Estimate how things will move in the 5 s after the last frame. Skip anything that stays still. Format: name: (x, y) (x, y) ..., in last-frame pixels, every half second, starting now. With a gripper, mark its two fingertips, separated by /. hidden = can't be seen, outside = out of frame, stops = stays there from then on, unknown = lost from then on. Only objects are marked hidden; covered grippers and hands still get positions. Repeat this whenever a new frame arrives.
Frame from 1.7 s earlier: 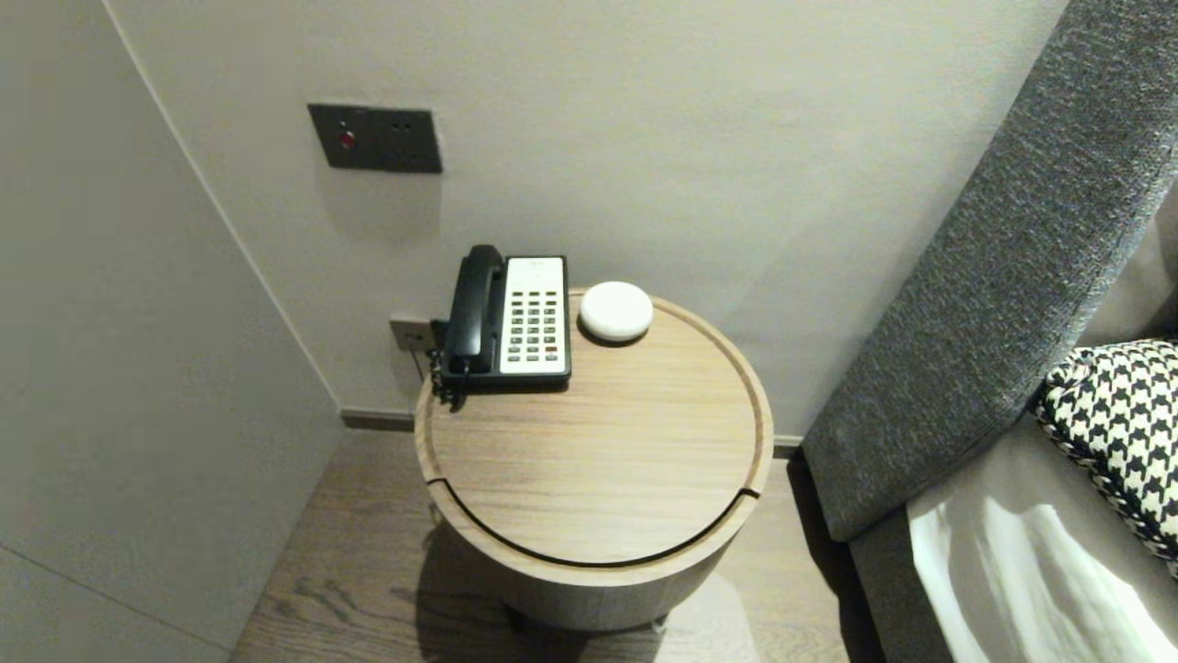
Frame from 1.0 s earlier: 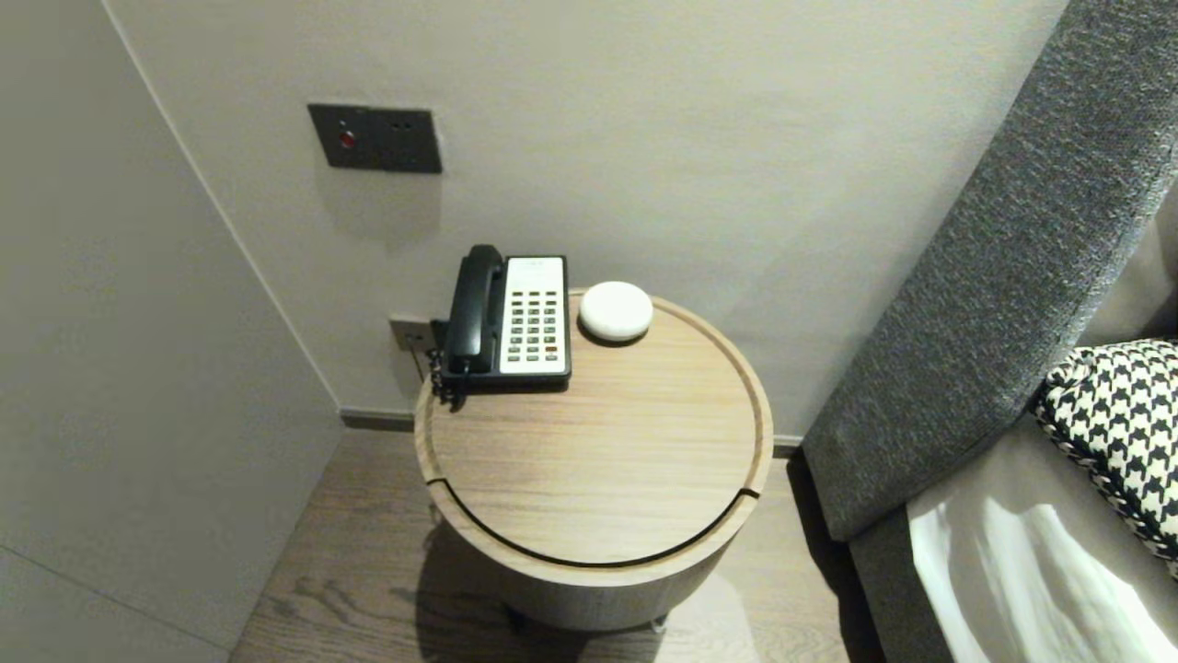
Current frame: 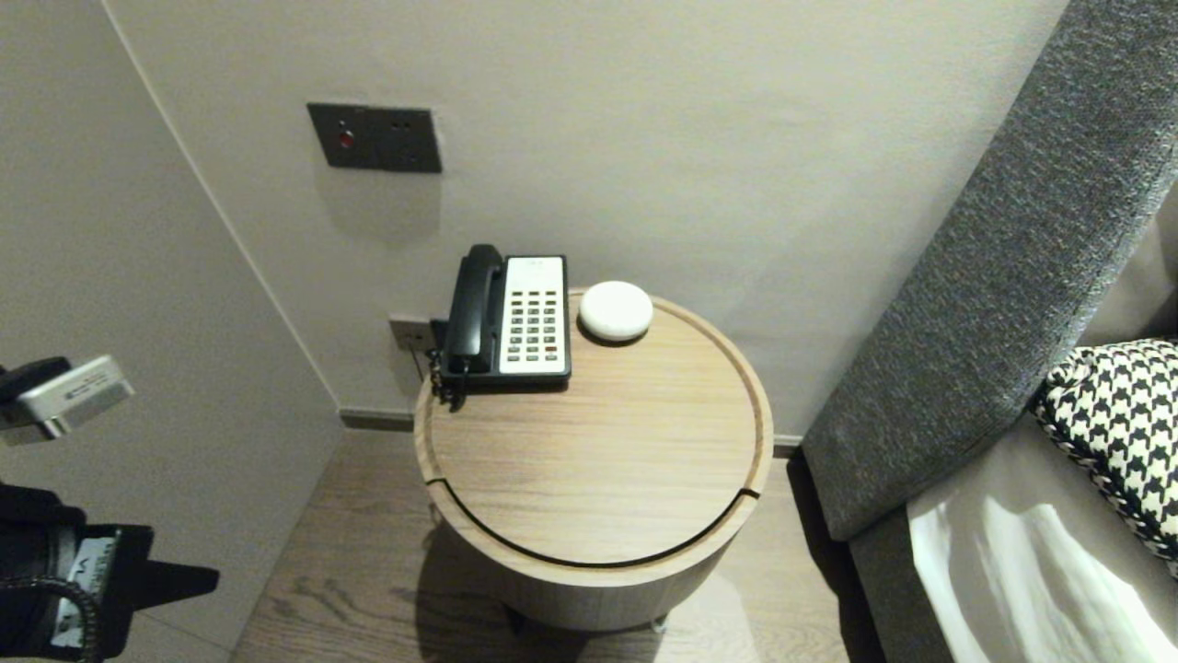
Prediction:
curved wooden drawer: (593, 562) (593, 562) (593, 562) (593, 562) (593, 562) (593, 571) (593, 592) (593, 613) (591, 638) (591, 653) (591, 654)
white cylindrical device: hidden hidden hidden hidden hidden hidden hidden (545, 582) (542, 626) (539, 656) (539, 657)
robot's left gripper: (212, 578)/(215, 578) (365, 482)/(367, 482) (460, 470)/(462, 470) (499, 500)/(501, 500) (503, 524)/(505, 524) (510, 548)/(512, 548) (512, 575)/(514, 576) (501, 632)/(503, 633) outside outside outside

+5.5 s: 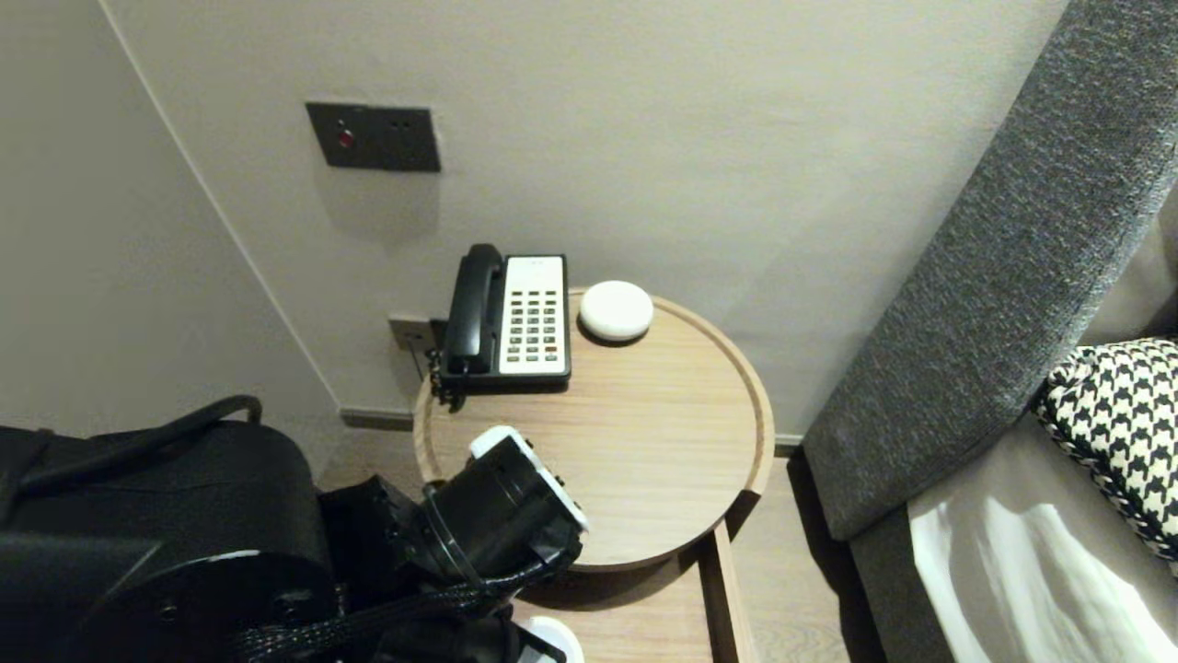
white cylindrical device: (539, 657) (539, 657) (539, 657) hidden hidden hidden hidden hidden (528, 589) (492, 506) (485, 468)
robot's left gripper: outside (484, 637)/outside (497, 644)/outside (500, 645)/outside (500, 654)/outside outside outside outside (495, 606)/outside (447, 482)/(529, 498) (450, 482)/(527, 492)

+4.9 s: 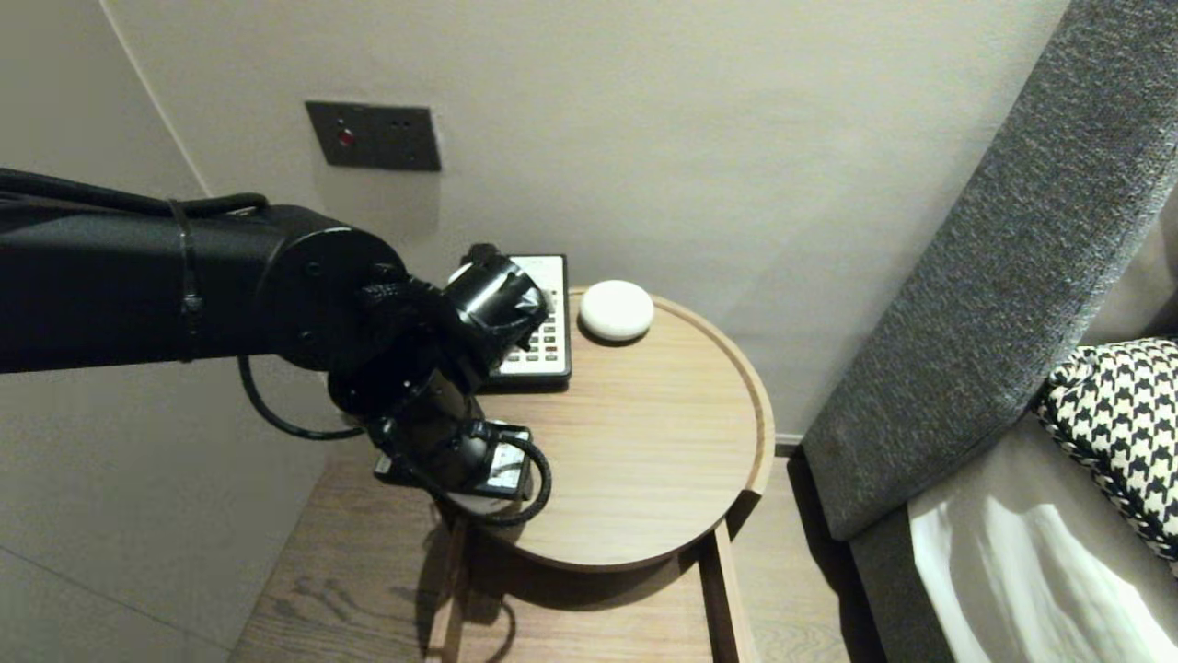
curved wooden drawer: (591, 654) (591, 654) (591, 654) (591, 654) (591, 654) (591, 654) (591, 654) (591, 654) (591, 654) (592, 643) (592, 630)
robot's left gripper: (448, 482)/(525, 493) (455, 485)/(530, 497) (450, 484)/(538, 498) (428, 457)/(532, 469) (334, 483)/(397, 492) outside outside outside outside outside outside

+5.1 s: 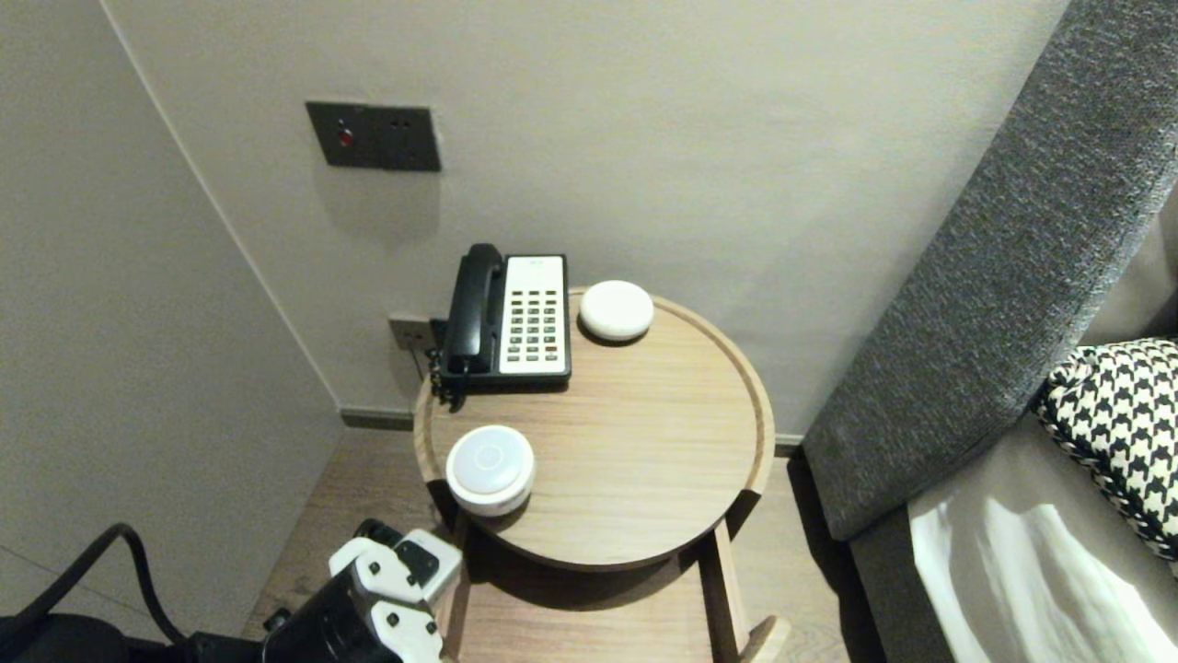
curved wooden drawer: (593, 626) (593, 599) (593, 572) (593, 562) stops
robot's left gripper: outside (440, 586)/(442, 587) (460, 547)/(462, 547) (456, 540)/(458, 541) (414, 602)/(416, 603) (339, 656)/(341, 656) (248, 623)/(250, 623) (154, 611)/(157, 611) outside outside outside

